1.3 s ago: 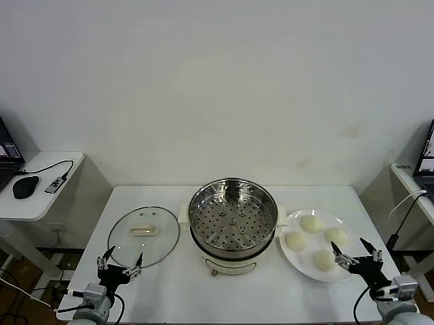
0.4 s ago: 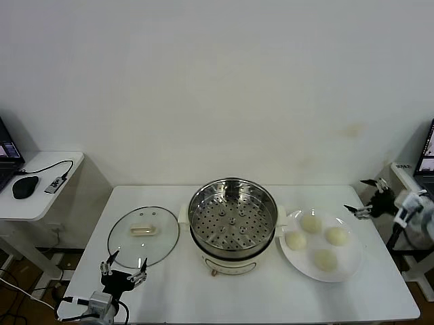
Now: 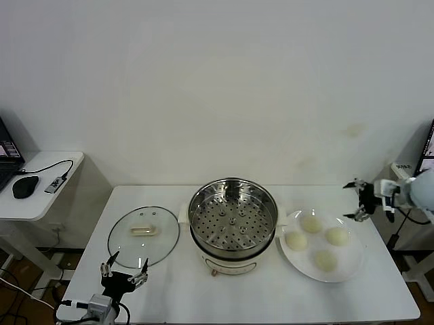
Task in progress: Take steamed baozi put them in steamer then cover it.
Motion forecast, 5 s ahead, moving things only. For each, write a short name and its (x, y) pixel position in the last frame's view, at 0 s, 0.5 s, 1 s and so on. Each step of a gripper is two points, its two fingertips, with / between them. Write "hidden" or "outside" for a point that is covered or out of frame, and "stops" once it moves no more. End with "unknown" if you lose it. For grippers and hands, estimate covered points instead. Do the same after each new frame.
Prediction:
white baozi: (311, 223) (311, 223) (311, 223) (311, 223) (312, 223) (313, 223) (308, 213) (296, 190) (271, 167) (244, 172) (232, 186)
robot's left gripper: (120, 251)/(149, 258) (118, 255)/(147, 262) (116, 259)/(145, 265) (118, 262)/(147, 268) (120, 261)/(149, 267) (120, 260)/(149, 266) (121, 260)/(150, 265) (117, 256)/(147, 262) (116, 256)/(146, 261) (116, 264)/(146, 269) (115, 265)/(145, 269)
robot's right gripper: (341, 202)/(346, 227) (326, 208)/(333, 231) (316, 212)/(323, 234) (312, 211)/(318, 233) (313, 215)/(317, 232) (315, 216)/(319, 230) (313, 202)/(316, 217) (289, 172)/(294, 187) (252, 157)/(264, 170) (232, 173)/(247, 179) (227, 187)/(241, 191)

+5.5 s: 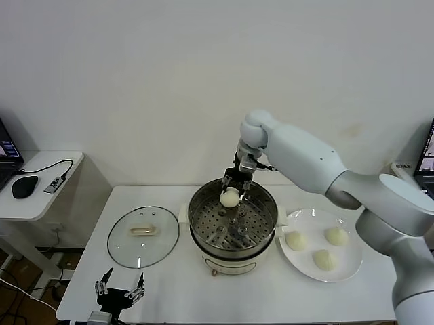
white baozi: (296, 240) (296, 240) (296, 240) (296, 240) (296, 240) (296, 240) (296, 240) (296, 240) (296, 240) (296, 240) (302, 230)
robot's left gripper: (114, 268)/(144, 272) (115, 269)/(145, 273) (114, 266)/(144, 271) (117, 259)/(147, 265) (116, 261)/(147, 266) (117, 262)/(147, 268) (118, 264)/(147, 269) (121, 267)/(150, 273) (121, 269)/(150, 274) (123, 271)/(151, 276) (125, 269)/(153, 274)
robot's right gripper: (226, 195)/(239, 199) (221, 196)/(241, 202) (230, 174)/(251, 189) (283, 168)/(294, 192) (307, 196)/(312, 220) (306, 219)/(309, 243) (298, 227)/(302, 250) (298, 230)/(302, 253) (297, 230)/(301, 253) (299, 233)/(301, 249) (308, 220)/(309, 234)

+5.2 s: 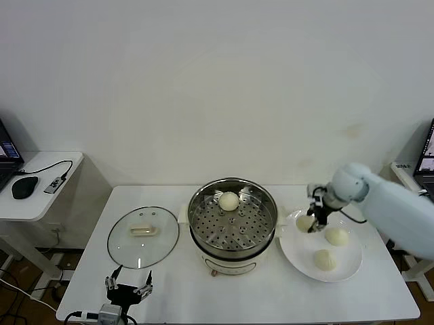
white baozi: (306, 223) (286, 189) (243, 191) (216, 205) (209, 214) (208, 216) stops
robot's left gripper: (123, 265)/(152, 270) (118, 261)/(148, 266) (116, 252)/(146, 258) (116, 251)/(146, 256) (118, 250)/(148, 256) (120, 251)/(149, 257) (122, 251)/(151, 257) (123, 252)/(154, 258) (122, 256)/(153, 261) (124, 258)/(153, 264) (126, 260)/(155, 265)
robot's right gripper: (308, 205)/(309, 220) (275, 179)/(276, 194) (232, 190)/(234, 205) (214, 204)/(217, 218) (210, 208)/(212, 224) (221, 192)/(224, 215) (279, 179)/(284, 204) (319, 212)/(326, 237) (327, 232)/(336, 257) (326, 240)/(335, 264) (325, 246)/(333, 270)

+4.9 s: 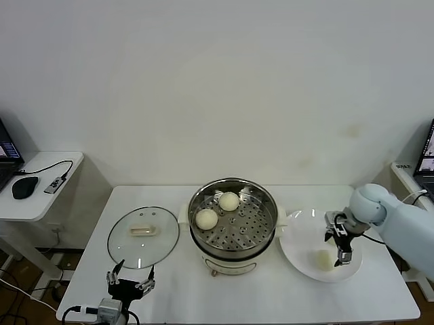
white baozi: (325, 260) (325, 260) (325, 260) (323, 243) (322, 227) (302, 203) (267, 207) (239, 213) (237, 227) (235, 239) (234, 239)
robot's left gripper: (125, 260)/(155, 265) (126, 261)/(155, 267) (128, 262)/(156, 268) (129, 262)/(158, 267) (130, 259)/(158, 264) (124, 257)/(153, 262) (117, 257)/(147, 261) stops
robot's right gripper: (326, 244)/(334, 268) (326, 249)/(335, 273) (326, 250)/(334, 274) (329, 253)/(332, 264) (331, 228)/(334, 239) (287, 188)/(293, 198) (247, 194)/(258, 200) (230, 216)/(242, 217) (229, 233)/(241, 231) (227, 239)/(243, 238) (226, 210)/(254, 213)

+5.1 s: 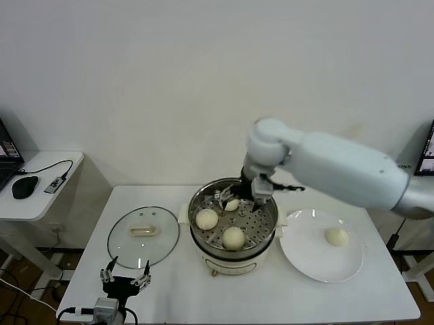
white baozi: (336, 236) (336, 236) (336, 236) (336, 236) (336, 236) (336, 236) (336, 236) (330, 223) (324, 209) (311, 196) (275, 190)
robot's left gripper: (119, 256)/(149, 260) (120, 253)/(151, 258) (124, 256)/(154, 261) (125, 260)/(154, 265) (126, 263)/(155, 268) (127, 263)/(156, 268) (127, 264)/(156, 269) (128, 264)/(157, 269) (128, 260)/(156, 265) (125, 256)/(154, 261) (122, 252)/(152, 257)
robot's right gripper: (231, 200)/(259, 206) (284, 171)/(302, 194) (325, 195)/(334, 219) (331, 214)/(339, 236) (334, 219)/(342, 241) (336, 224)/(344, 245) (337, 227)/(344, 245) (339, 229)/(343, 239) (340, 217)/(343, 227) (306, 182)/(310, 192) (271, 181)/(274, 192)

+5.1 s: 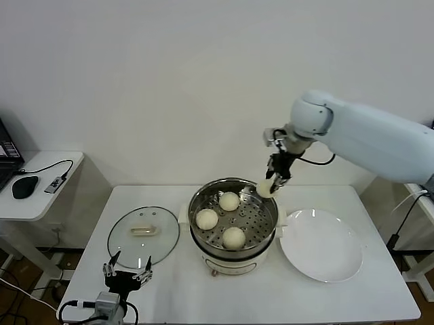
white baozi: (267, 188) (252, 200) (254, 210) (256, 214) stops
robot's left gripper: (121, 251)/(151, 256) (121, 250)/(151, 255) (125, 250)/(154, 255) (126, 251)/(155, 256) (125, 246)/(154, 249) (122, 236)/(151, 238) (115, 222)/(143, 228) (111, 208)/(132, 222) (125, 212)/(133, 227) (134, 217)/(141, 234) (137, 215)/(143, 232)
robot's right gripper: (267, 184)/(270, 194) (253, 196)/(256, 207) (257, 205)/(259, 216) (259, 200)/(262, 220) (261, 171)/(260, 196) (291, 133)/(272, 155) (339, 174)/(313, 179) (361, 221)/(333, 220) (369, 235)/(340, 233) (373, 241)/(343, 238) (374, 245)/(345, 242)

